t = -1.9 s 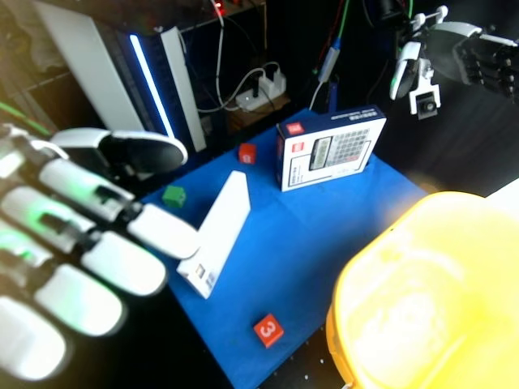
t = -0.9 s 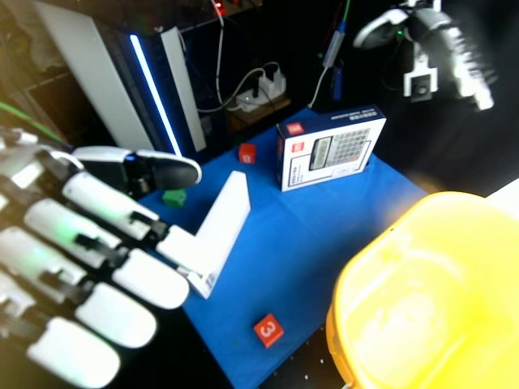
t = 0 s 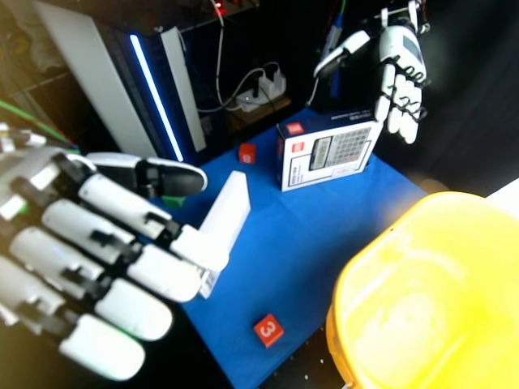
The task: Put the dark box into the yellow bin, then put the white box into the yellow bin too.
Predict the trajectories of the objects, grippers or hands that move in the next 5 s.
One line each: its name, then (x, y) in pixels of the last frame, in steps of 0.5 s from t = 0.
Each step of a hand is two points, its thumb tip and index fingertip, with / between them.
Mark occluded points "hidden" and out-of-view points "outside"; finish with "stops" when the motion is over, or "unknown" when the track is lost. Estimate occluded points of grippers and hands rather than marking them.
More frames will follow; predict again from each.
dark blue and white calculator box: (328, 148) (328, 148) (327, 148) (336, 133) (345, 119) (392, 84) (442, 80) (455, 109) (453, 145) (444, 206) (431, 277)
left robot hand: (204, 181)/(225, 260) (205, 181)/(227, 261) (207, 179)/(231, 253) (207, 177)/(232, 249) (207, 175)/(233, 246) (210, 176)/(238, 249) (221, 172)/(257, 241) (238, 158)/(280, 211) (256, 141)/(302, 174) (260, 128)/(310, 150) (259, 117)/(312, 131)
right robot hand: (315, 75)/(379, 121) (305, 94)/(359, 149) (308, 105)/(352, 165) (331, 96)/(360, 145) (355, 87)/(367, 124) (412, 54)/(424, 80) (470, 52)/(483, 76) (477, 74)/(500, 97) (466, 98)/(503, 119) (458, 114)/(509, 127) (452, 126)/(515, 128)

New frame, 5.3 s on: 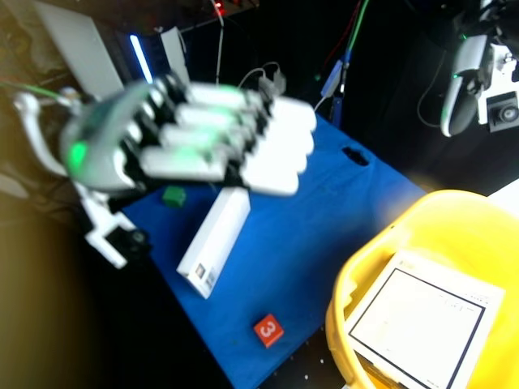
slim white box: (215, 234) (215, 234) (215, 234) (215, 234) (215, 234) (223, 228) (234, 220) (253, 212) (285, 207) (317, 201) (350, 209)
left robot hand: (258, 109)/(314, 118) (230, 127)/(281, 135) (212, 144)/(268, 170) (211, 167)/(273, 204) (213, 182)/(276, 218) (220, 185)/(274, 211) (228, 187)/(270, 199) (248, 182)/(285, 184) (283, 168)/(328, 164) (319, 154)/(370, 145) (353, 148)/(416, 136)
right robot hand: (448, 135)/(517, 130) (447, 138)/(517, 130) (436, 137)/(517, 130) (426, 127)/(517, 123) (414, 118)/(517, 118) (417, 110)/(517, 112) (423, 103)/(517, 105) (424, 97)/(517, 99) (414, 93)/(517, 94) (405, 88)/(517, 88) (394, 81)/(517, 80)

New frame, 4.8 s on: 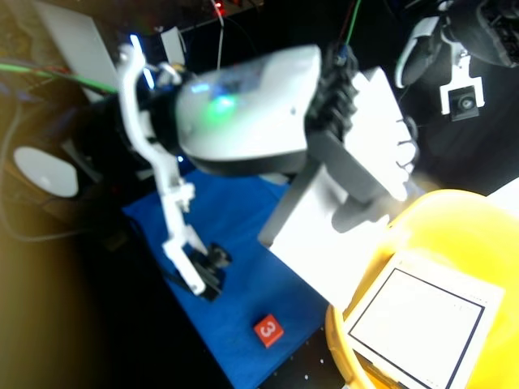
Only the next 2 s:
slim white box: (336, 198) (372, 226) (407, 254) (427, 279) (423, 289)
left robot hand: (341, 146)/(396, 134) (373, 151)/(447, 140) (405, 156)/(498, 147) (416, 148)/(517, 130) (405, 138)/(517, 131)
right robot hand: (400, 86)/(517, 85) (386, 73)/(517, 72) (372, 60)/(517, 58) (363, 57)/(517, 52) (368, 67)/(517, 60)

